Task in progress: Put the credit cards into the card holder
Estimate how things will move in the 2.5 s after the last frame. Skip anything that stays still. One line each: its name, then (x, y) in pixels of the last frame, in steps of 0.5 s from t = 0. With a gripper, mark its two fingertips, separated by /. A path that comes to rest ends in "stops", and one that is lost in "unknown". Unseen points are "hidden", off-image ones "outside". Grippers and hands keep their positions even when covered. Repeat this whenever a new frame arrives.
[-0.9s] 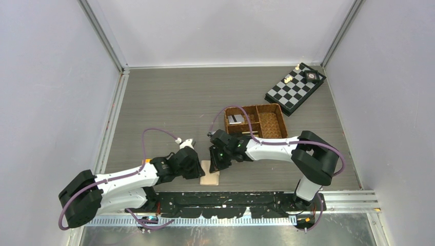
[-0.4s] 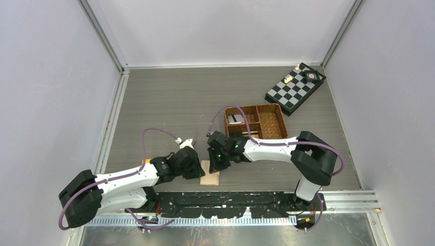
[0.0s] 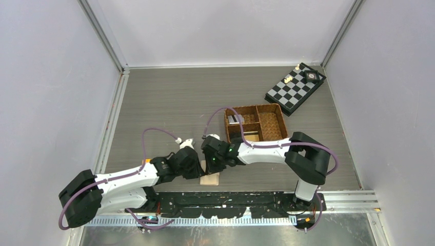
robot's left gripper: (202, 173)/(203, 173) (201, 173)/(203, 172) (192, 166)/(208, 166) (171, 133)/(188, 128) (144, 115)/(165, 112) (138, 120)/(161, 118)
robot's right gripper: (208, 173)/(208, 173) (207, 173)/(207, 173) (210, 164)/(221, 162) (252, 127)/(267, 131) (288, 105)/(306, 111) (292, 111)/(310, 117)

